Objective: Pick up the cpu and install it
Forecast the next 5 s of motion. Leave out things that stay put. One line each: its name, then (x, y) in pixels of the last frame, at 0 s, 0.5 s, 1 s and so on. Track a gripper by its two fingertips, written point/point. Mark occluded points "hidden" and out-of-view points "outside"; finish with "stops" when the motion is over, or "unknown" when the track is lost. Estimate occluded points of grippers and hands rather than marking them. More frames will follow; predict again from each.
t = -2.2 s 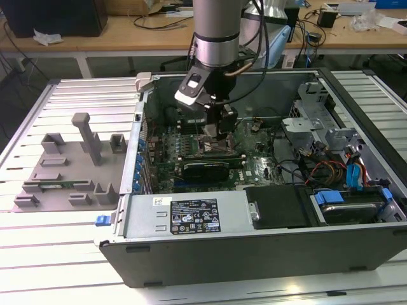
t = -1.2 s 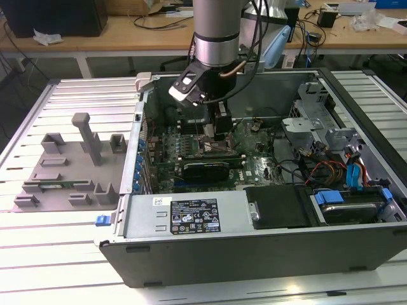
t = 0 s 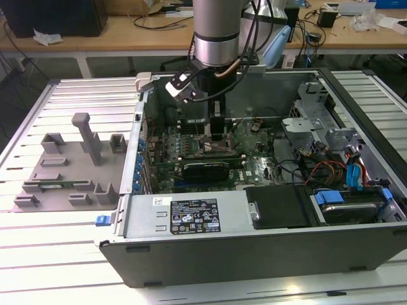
square silver CPU: (215, 131) (215, 132) (215, 133) (215, 135) (215, 137) (215, 139) (215, 141) stops
gripper: (216, 143)/(215, 129) (216, 141)/(214, 128) (215, 143)/(213, 130) (214, 146)/(212, 133) (214, 149)/(212, 136) (215, 152)/(213, 139) (215, 153)/(213, 140) stops

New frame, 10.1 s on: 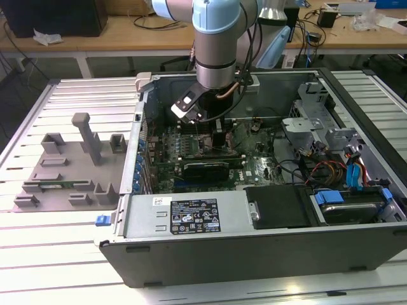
gripper: (216, 154)/(213, 141) (216, 154)/(213, 141) (216, 154)/(213, 140) (216, 152)/(213, 137) (217, 145)/(214, 130) (217, 141)/(214, 126) (217, 140)/(214, 128) (216, 136)/(215, 133) stops

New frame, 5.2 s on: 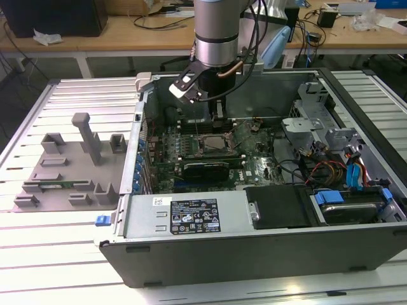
gripper: (216, 135)/(216, 135) (216, 135)/(216, 135) (216, 135)/(216, 135) (216, 133)/(216, 133) (216, 130)/(216, 130) (216, 130)/(216, 130) (221, 130)/(220, 130) (222, 130)/(222, 130) (222, 129)/(222, 128) (222, 128)/(222, 128) (226, 128)/(226, 128)

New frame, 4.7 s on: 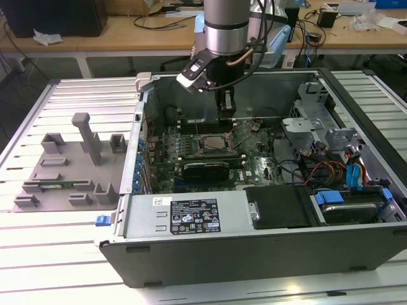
gripper: (223, 128)/(223, 128) (227, 128)/(227, 128) (234, 128)/(234, 128) (242, 128)/(242, 128) (250, 128)/(250, 128) (258, 128)/(258, 128) (259, 129)/(259, 129) (258, 131)/(258, 131) (257, 132)/(257, 132) stops

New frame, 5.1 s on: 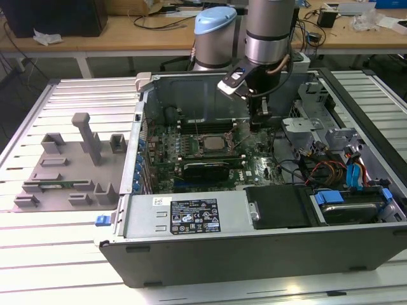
metal CPU socket load plate: (239, 133) (237, 133) (234, 132) (232, 131) (229, 132) (225, 135) (222, 138) (218, 140) (216, 142) stops
gripper: (253, 132)/(253, 132) (249, 131)/(249, 131) (246, 131)/(246, 131) (243, 130)/(243, 130) (234, 131)/(234, 130) (230, 131)/(230, 131) (228, 131)/(228, 131) (224, 132)/(224, 132) (222, 133)/(222, 132) (219, 135)/(219, 135) (217, 137)/(217, 137)

